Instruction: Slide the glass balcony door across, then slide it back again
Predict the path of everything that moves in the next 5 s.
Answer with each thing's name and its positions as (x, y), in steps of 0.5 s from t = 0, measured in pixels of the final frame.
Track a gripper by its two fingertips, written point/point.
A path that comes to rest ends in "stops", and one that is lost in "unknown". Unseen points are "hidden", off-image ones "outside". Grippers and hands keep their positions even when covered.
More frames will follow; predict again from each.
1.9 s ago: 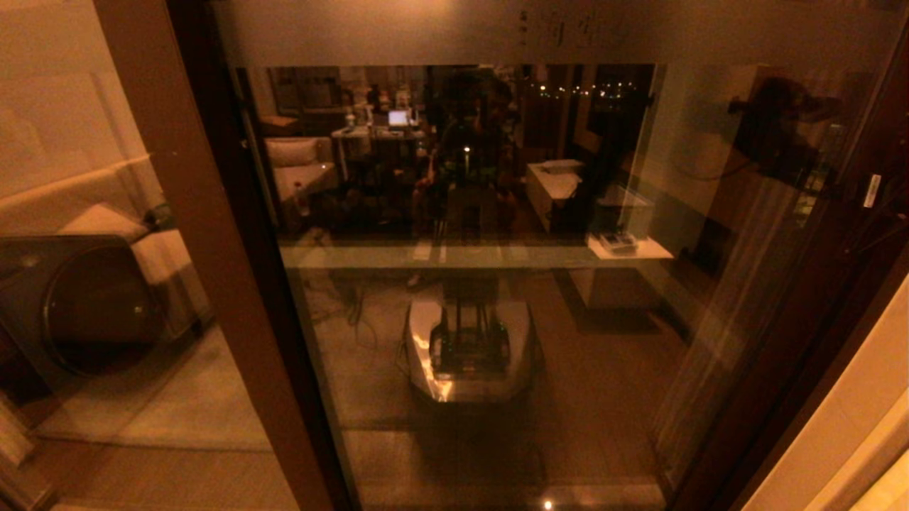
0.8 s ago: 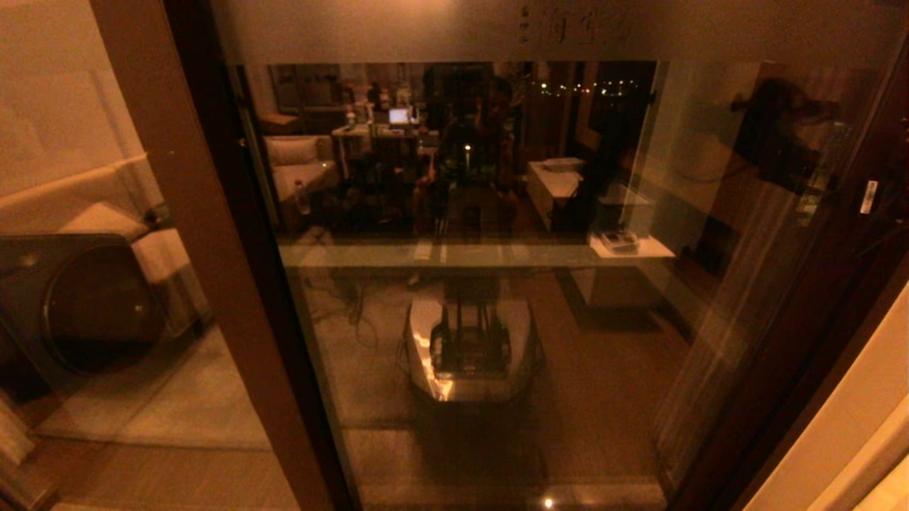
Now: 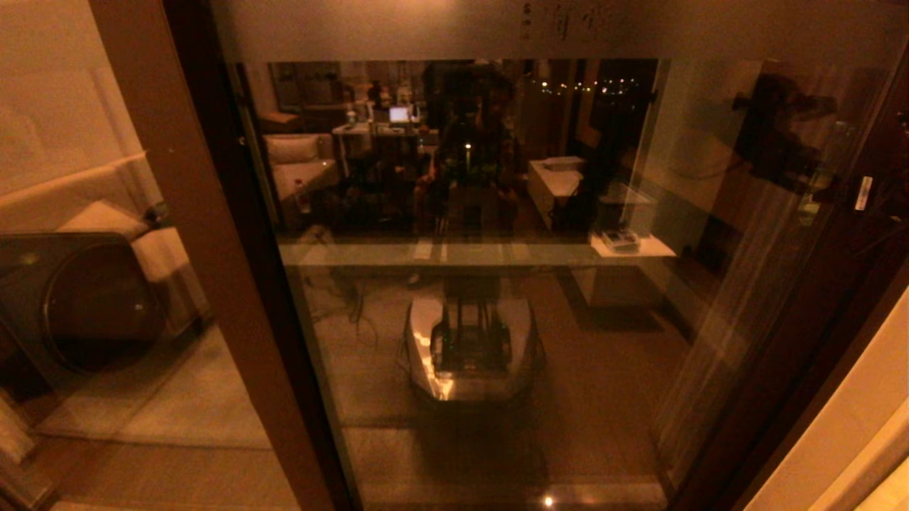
robot's right gripper: (825, 189)/(827, 189) (820, 191)/(823, 192) (806, 196)/(808, 196) (800, 195)/(803, 195) (797, 195)/(800, 195) (831, 186)/(833, 187) (846, 190)/(848, 190) (831, 192)/(833, 192) (831, 192)/(833, 192) (834, 192)/(837, 192) (850, 195)/(852, 195)

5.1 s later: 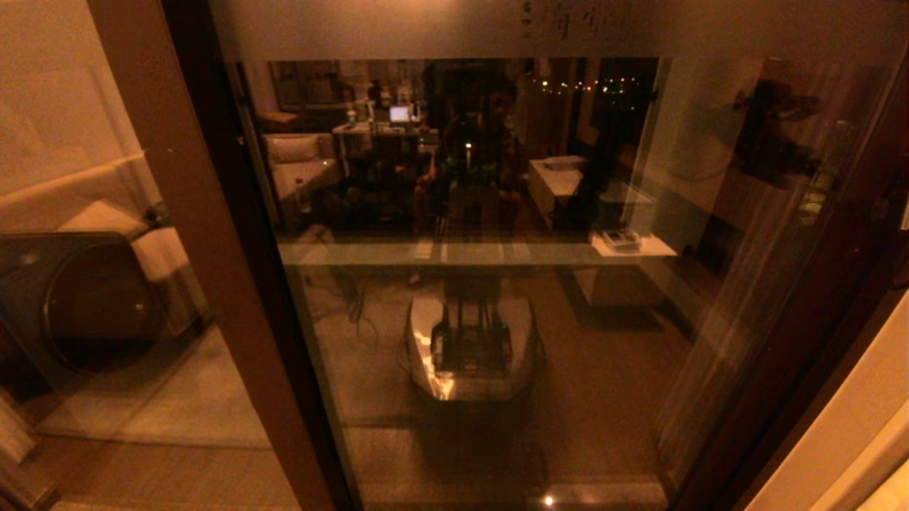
brown-framed sliding glass door: (547, 238) (547, 238) (547, 238) (547, 238) (545, 238) (540, 238) (528, 238) (512, 238) (496, 238) (486, 238) (486, 238)
robot's right gripper: (850, 195)/(852, 195) (830, 197)/(832, 197) (821, 198)/(823, 198) (809, 199)/(811, 199) (800, 198)/(802, 198) (794, 198)/(796, 198) (779, 198)/(781, 198) (767, 197)/(769, 197) (755, 197)/(757, 197) (787, 185)/(789, 185) (863, 152)/(865, 152)

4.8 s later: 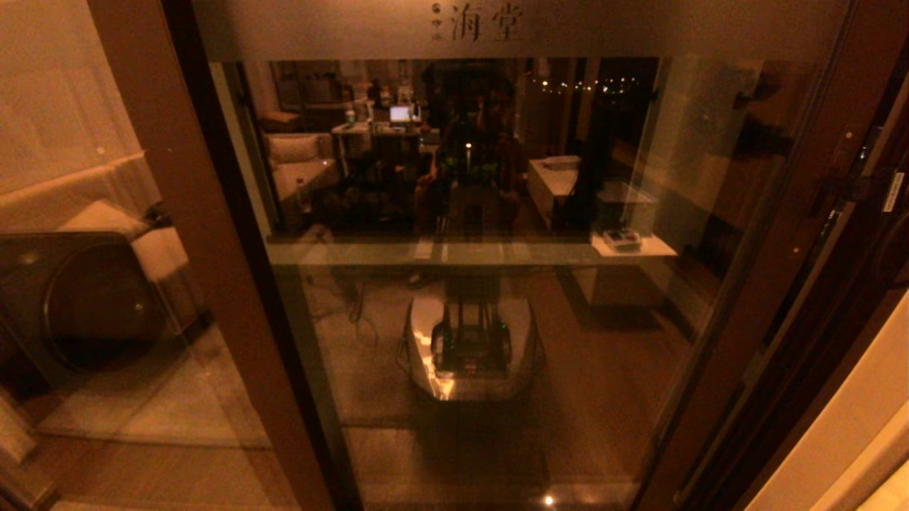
brown-framed sliding glass door: (486, 238) (486, 238) (486, 238) (486, 238) (484, 238) (480, 238) (466, 238) (446, 238) (425, 238) (412, 238) (399, 238)
robot's right gripper: (835, 166)/(837, 166) (864, 148)/(866, 149) (861, 155)/(863, 155) (844, 164)/(847, 164) (804, 177)/(806, 177) (781, 174)/(783, 174) (762, 170)/(763, 170) (752, 164)/(754, 164) (729, 167)/(731, 167) (712, 168)/(714, 168) (699, 170)/(701, 170)

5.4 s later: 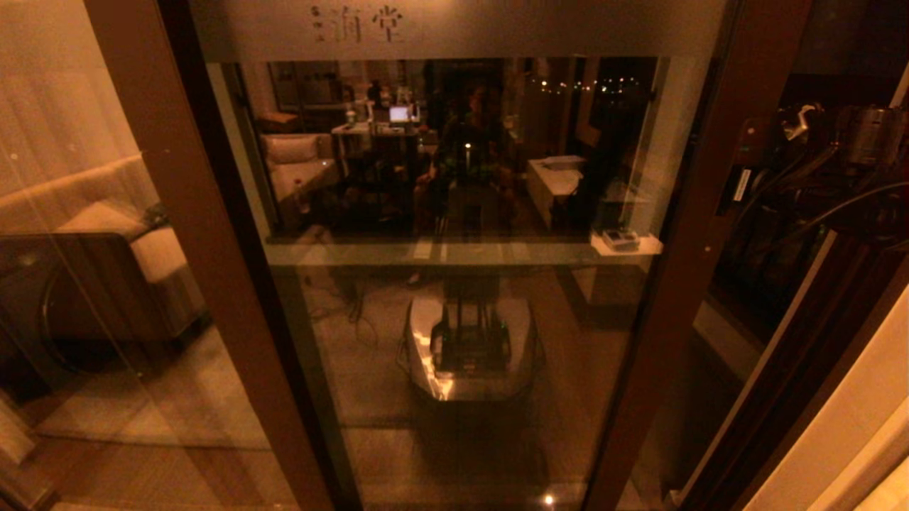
brown-framed sliding glass door: (389, 238) (380, 238) (370, 238) (361, 238) (349, 238) (331, 238) (314, 238) (296, 238) (277, 238) (261, 238) (252, 238)
robot's right gripper: (687, 171)/(689, 171) (676, 175)/(678, 175) (668, 174)/(669, 175) (657, 175)/(658, 175) (644, 177)/(646, 177) (630, 177)/(632, 177) (608, 177)/(610, 177) (586, 176)/(587, 176) (565, 177)/(566, 177) (543, 183)/(545, 183) (529, 187)/(531, 187)

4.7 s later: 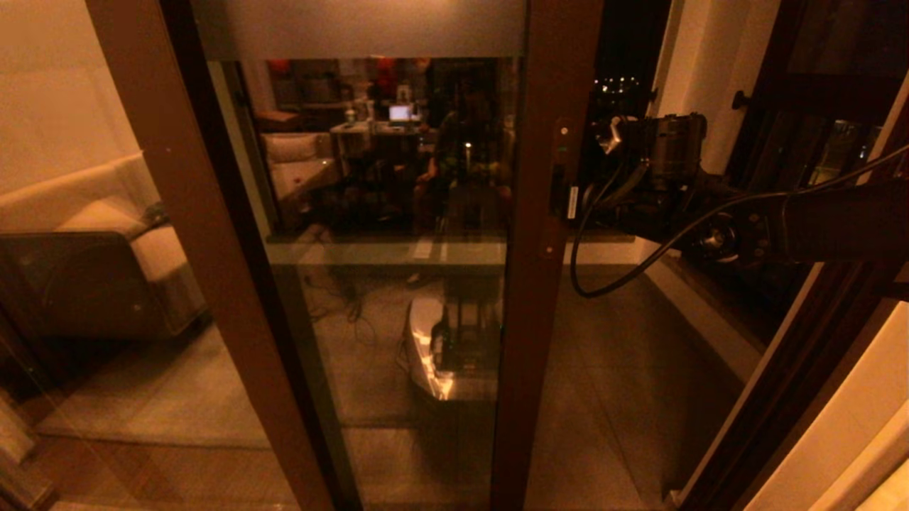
robot's right gripper: (537, 184)/(539, 184) (528, 187)/(530, 187) (524, 188)/(526, 188) (536, 191)/(537, 190) (609, 189)/(611, 189) (858, 192)/(862, 192) outside outside outside outside outside

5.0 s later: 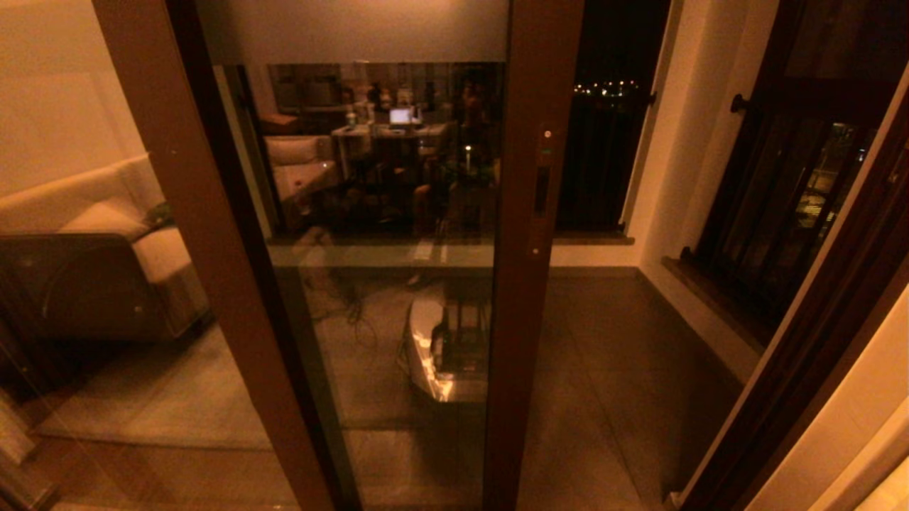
robot's left gripper: outside outside outside (265, 96)/(268, 96) (528, 96)/(531, 96) (611, 155)/(614, 155) (612, 192)/(615, 193) (576, 205)/(578, 205) (573, 198)/(575, 199) (611, 210)/(614, 210) (544, 208)/(546, 208)

